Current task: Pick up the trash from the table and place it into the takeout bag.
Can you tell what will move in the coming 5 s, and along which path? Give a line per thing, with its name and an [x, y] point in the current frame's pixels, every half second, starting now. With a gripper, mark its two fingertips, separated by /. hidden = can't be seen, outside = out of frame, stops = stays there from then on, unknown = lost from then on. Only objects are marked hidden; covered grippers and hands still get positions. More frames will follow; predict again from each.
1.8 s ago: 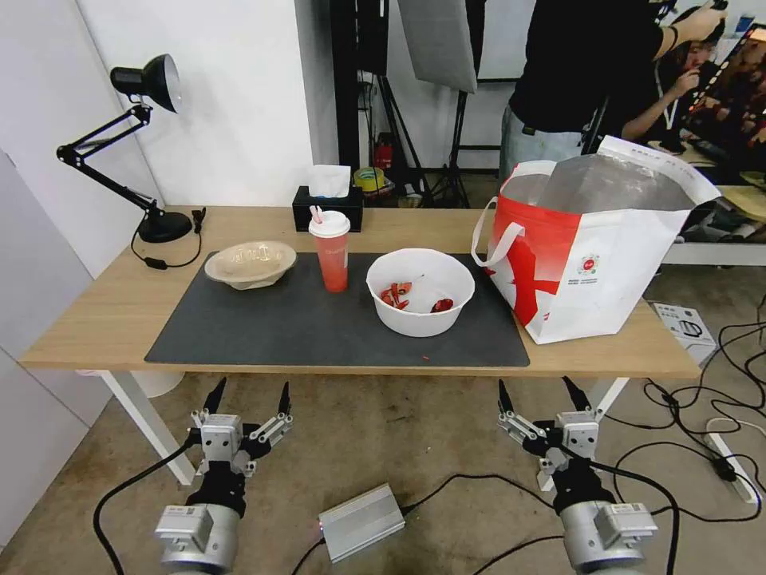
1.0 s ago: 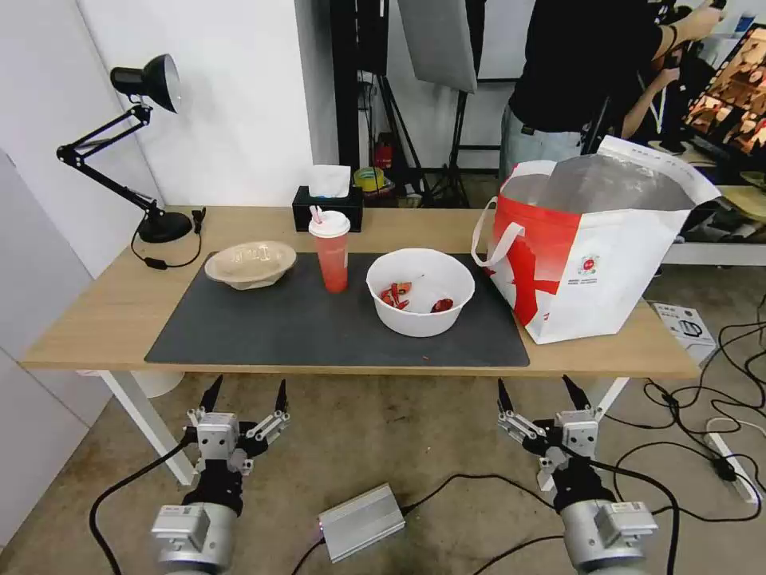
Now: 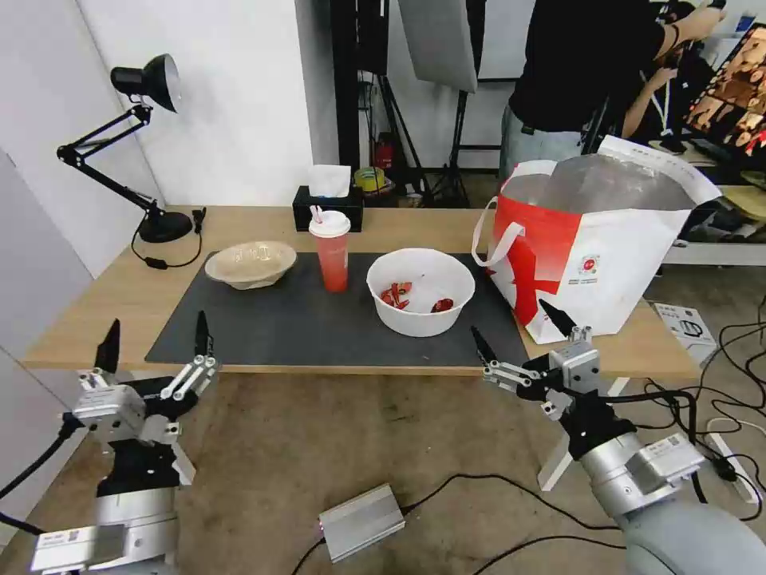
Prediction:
robot's left gripper: [116, 327]/[204, 316] [155, 344]/[234, 337] [175, 359]/[249, 352] [203, 367]/[272, 363] [204, 371]/[273, 367] [196, 372]/[266, 365] [192, 372]/[263, 364] [192, 373]/[263, 365] [191, 377]/[262, 368] stops
robot's right gripper: [543, 303]/[475, 329] [539, 294]/[472, 323] [524, 258]/[460, 298] [513, 249]/[456, 296] [485, 249]/[440, 298] [455, 252]/[422, 304] [428, 259]/[403, 312] [411, 271]/[392, 322] [408, 270]/[393, 319] [413, 276]/[398, 321] [416, 286]/[401, 329]

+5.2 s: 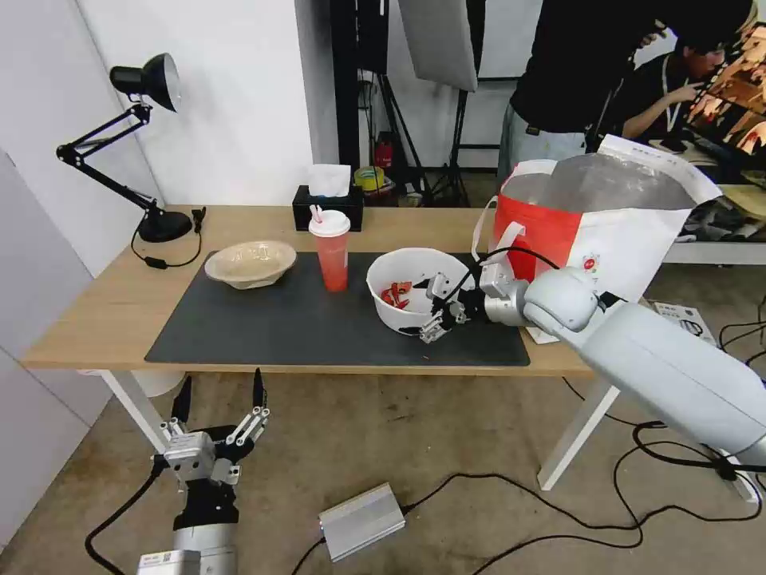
white plastic bowl with food scraps: [420, 291] [420, 291] [423, 287] [427, 282] [425, 282] [427, 280] [421, 277] [414, 267] [414, 246] [411, 210] [407, 178]
robot's right gripper: [416, 287]/[402, 330] [417, 288]/[402, 330] [414, 300]/[405, 323] [407, 314]/[406, 315] [404, 315]/[403, 315] [401, 307]/[401, 307] [391, 306]/[391, 306] [385, 296]/[385, 297] [390, 274]/[390, 274] [388, 239]/[388, 240] [386, 209]/[386, 210]

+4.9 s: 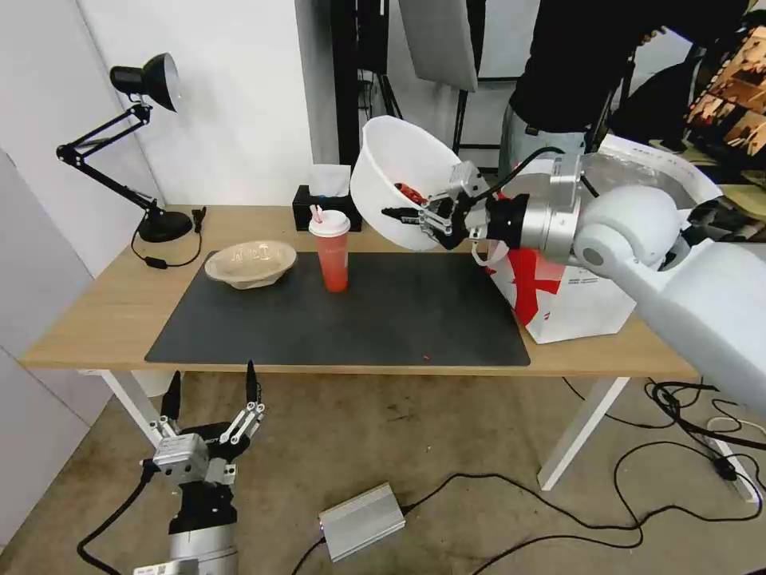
white plastic bowl with food scraps: [407, 183] [410, 158] [424, 133] [456, 115] [504, 115] [550, 126] [569, 151] [568, 166] [560, 171] [561, 172] hidden
robot's right gripper: [386, 212]/[385, 212] [389, 192]/[389, 192] [400, 159]/[400, 159] [435, 132]/[435, 132] [478, 119]/[478, 119] [529, 136]/[529, 136] [547, 165]/[546, 165] [543, 173]/[543, 173] [536, 176]/[536, 176] [539, 176]/[539, 177] [553, 163]/[543, 167]

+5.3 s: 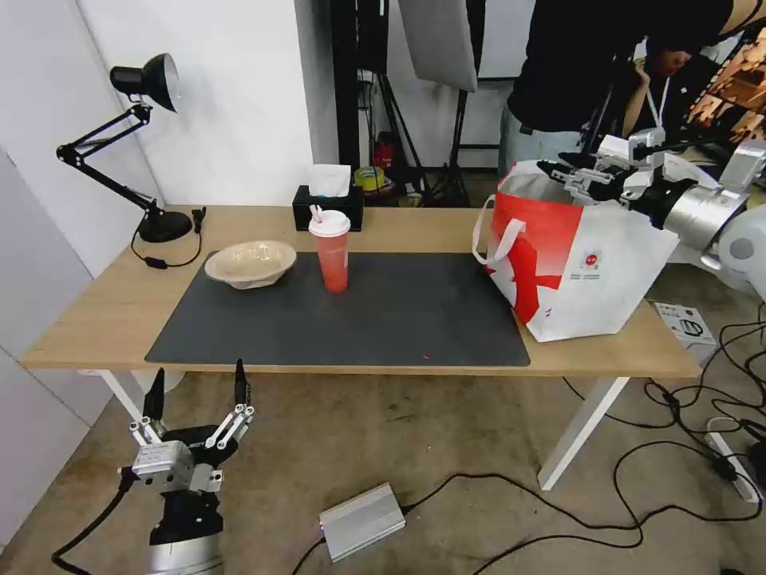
robot's left gripper: [160, 375]/[241, 364] [158, 375]/[240, 364] [154, 372]/[237, 359] [150, 370]/[233, 358] [143, 369]/[228, 356] stops
robot's right gripper: [565, 155]/[540, 165] [575, 151]/[538, 167] [567, 133]/[525, 150] [566, 151]/[510, 164] [579, 187]/[515, 190] [565, 264]/[501, 264] [555, 326]/[490, 324] [542, 366]/[479, 362] [535, 379]/[471, 377] [530, 373]/[466, 375] [516, 347]/[452, 358]

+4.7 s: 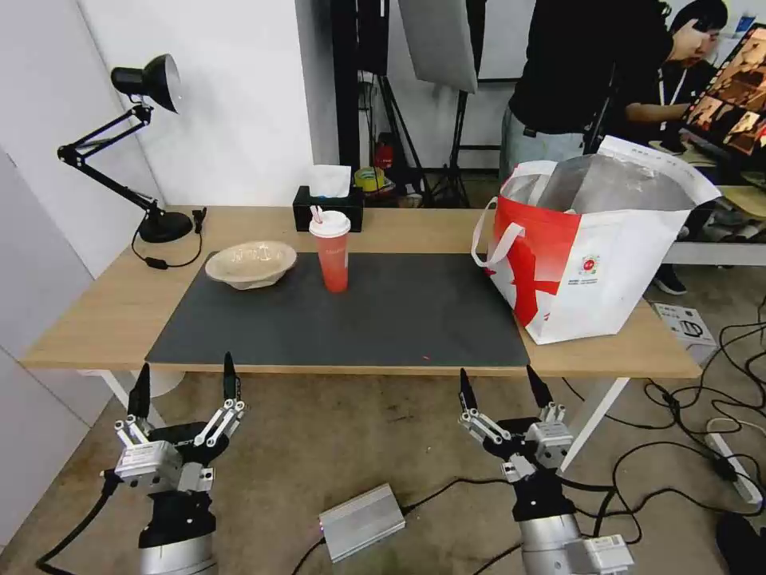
robot's left gripper: [145, 371]/[229, 357] [140, 374]/[224, 358] [141, 378]/[224, 362] [137, 382]/[222, 365] [125, 381]/[212, 364] stops
robot's right gripper: [529, 369]/[464, 372] [505, 322]/[442, 340] [473, 283]/[416, 311] [416, 270]/[366, 304] [385, 263]/[336, 292] [382, 264]/[334, 286] [374, 258]/[327, 277] [379, 252]/[334, 267] [377, 241]/[333, 252] [373, 242]/[331, 253] [368, 243]/[326, 253]

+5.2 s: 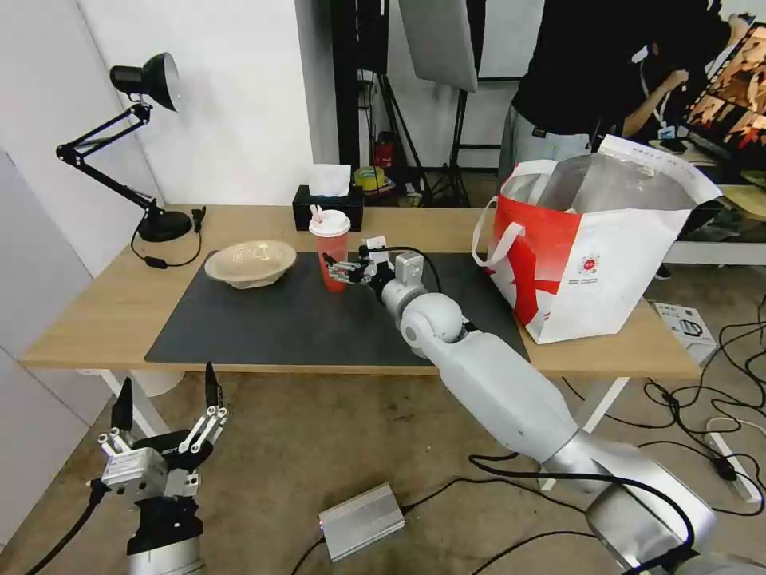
red drink cup with white lid: [332, 249] [332, 249] [332, 249] [332, 249] [332, 249] [334, 250] [336, 251] [339, 253] [350, 233] [370, 202] [405, 156]
robot's left gripper: [127, 385]/[210, 367] [130, 385]/[214, 368] [130, 385]/[213, 367] [129, 385]/[213, 367] [130, 385]/[214, 367] [132, 385]/[215, 368] [133, 385]/[216, 368] [136, 383]/[219, 367] [137, 382]/[220, 365] [135, 377]/[219, 361] [149, 375]/[230, 360]
robot's right gripper: [365, 246]/[324, 255] [355, 241]/[314, 249] [355, 238]/[315, 247] [348, 239]/[309, 245] [350, 240]/[312, 247] [348, 239]/[310, 246] [330, 245]/[310, 250] [333, 248]/[330, 249] [343, 236]/[341, 236] [359, 201]/[357, 201] [396, 152]/[395, 152]

